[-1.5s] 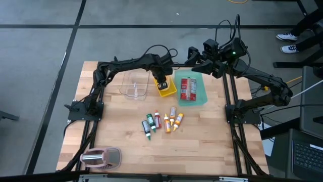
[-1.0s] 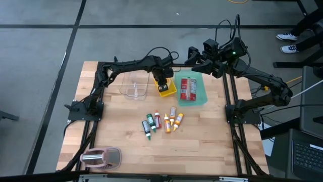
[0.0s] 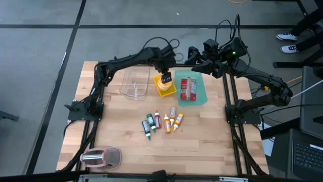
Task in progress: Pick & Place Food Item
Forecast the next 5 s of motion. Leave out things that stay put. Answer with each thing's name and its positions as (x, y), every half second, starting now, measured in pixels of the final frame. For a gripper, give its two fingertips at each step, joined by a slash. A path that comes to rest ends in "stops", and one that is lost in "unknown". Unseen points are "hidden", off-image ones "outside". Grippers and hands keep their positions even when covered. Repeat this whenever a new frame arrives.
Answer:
robot's left gripper: (168, 71)/(170, 77) (164, 75)/(169, 79) (168, 88)/(175, 91) (156, 122)/(163, 121) (154, 128)/(161, 127) (146, 132)/(153, 131) (144, 130)/(151, 129) (143, 131)/(151, 130) (145, 132)/(150, 132) (146, 127)/(150, 127) (135, 88)/(140, 90)
robot's right gripper: (192, 70)/(184, 64) (191, 67)/(184, 62) (203, 71)/(194, 65) (206, 73)/(196, 67) (206, 76)/(196, 71) stops

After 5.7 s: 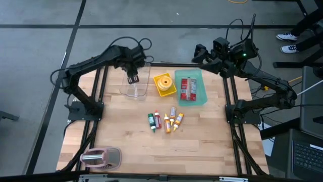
robot's left gripper: (133, 67)/(134, 72) (136, 65)/(136, 69) (138, 67)/(137, 71) (136, 64)/(135, 70) (139, 69)/(140, 74) (152, 91)/(153, 96) (155, 108)/(152, 114) (155, 123)/(150, 127) (156, 127)/(152, 130) (153, 126)/(148, 129) (150, 122)/(145, 125)
robot's right gripper: (200, 67)/(191, 61) (197, 59)/(190, 53) (196, 63)/(189, 58) (196, 64)/(189, 59) (196, 64)/(189, 59) (197, 68)/(190, 62) (199, 72)/(191, 66) (200, 73)/(191, 68) (198, 71)/(190, 65) (194, 67)/(187, 62) (193, 70)/(186, 64)

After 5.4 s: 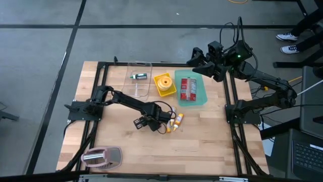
green bottle: hidden (151, 117) (156, 112) (163, 98) (160, 82) hidden hidden (138, 75) (139, 76) (137, 78) hidden
robot's left gripper: (150, 119)/(146, 121) (153, 120)/(150, 123) (167, 109)/(168, 114) (170, 91)/(174, 93) (160, 72)/(164, 72) (149, 63)/(153, 65) (134, 62)/(138, 64) (135, 71)/(139, 69) (136, 72)/(138, 68) (137, 75)/(139, 71) (137, 75)/(139, 70)
robot's right gripper: (193, 70)/(186, 64) (193, 70)/(186, 64) (193, 70)/(186, 64) (194, 72)/(186, 66) (196, 75)/(188, 70) (199, 80)/(190, 74) stops

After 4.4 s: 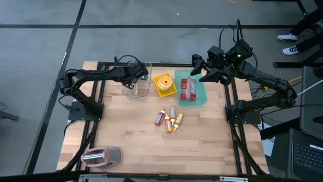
robot's left gripper: (137, 75)/(139, 71) (136, 76)/(139, 71) (140, 71)/(143, 65) (154, 54)/(160, 54) (153, 54)/(157, 60) (155, 83)/(155, 90) (164, 93)/(165, 98) (165, 101)/(171, 105) (159, 113)/(165, 116) (161, 105)/(167, 109) (162, 109)/(167, 112)
robot's right gripper: (199, 81)/(190, 75) (200, 81)/(191, 76) (200, 81)/(191, 76) (198, 79)/(189, 73) (193, 70)/(186, 64) (183, 62)/(181, 56) (179, 67)/(178, 61) (183, 79)/(179, 72) (189, 88)/(182, 82) stops

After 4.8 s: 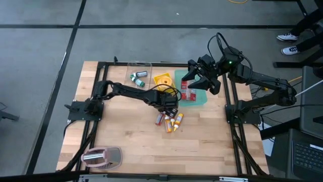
red bottle: (160, 117) (160, 117) (160, 118) (164, 112) hidden hidden hidden hidden hidden hidden hidden
robot's left gripper: (163, 108)/(169, 111) (160, 111)/(165, 114) (161, 112)/(166, 115) (167, 110)/(170, 112) (163, 83)/(166, 83) (141, 79)/(144, 78) (132, 75)/(135, 73) (131, 82)/(134, 80) (133, 84)/(137, 80) (134, 74)/(140, 70) (135, 79)/(140, 83)

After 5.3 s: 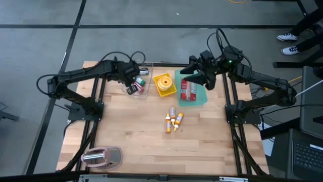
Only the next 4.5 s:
robot's left gripper: (132, 79)/(133, 80) (130, 81)/(130, 81) (135, 87)/(135, 87) (137, 90)/(137, 90) (143, 82)/(143, 82) (152, 68)/(152, 68) (155, 72)/(156, 73) (170, 100)/(176, 102) (170, 114)/(176, 114) (162, 94)/(169, 95)
robot's right gripper: (184, 80)/(180, 74) (181, 72)/(178, 66) (180, 72)/(178, 67) (180, 73)/(178, 67) (180, 73)/(178, 67) (181, 73)/(178, 68) (180, 72)/(178, 66) (181, 73)/(179, 67) (186, 84)/(180, 77) (185, 97)/(182, 89)

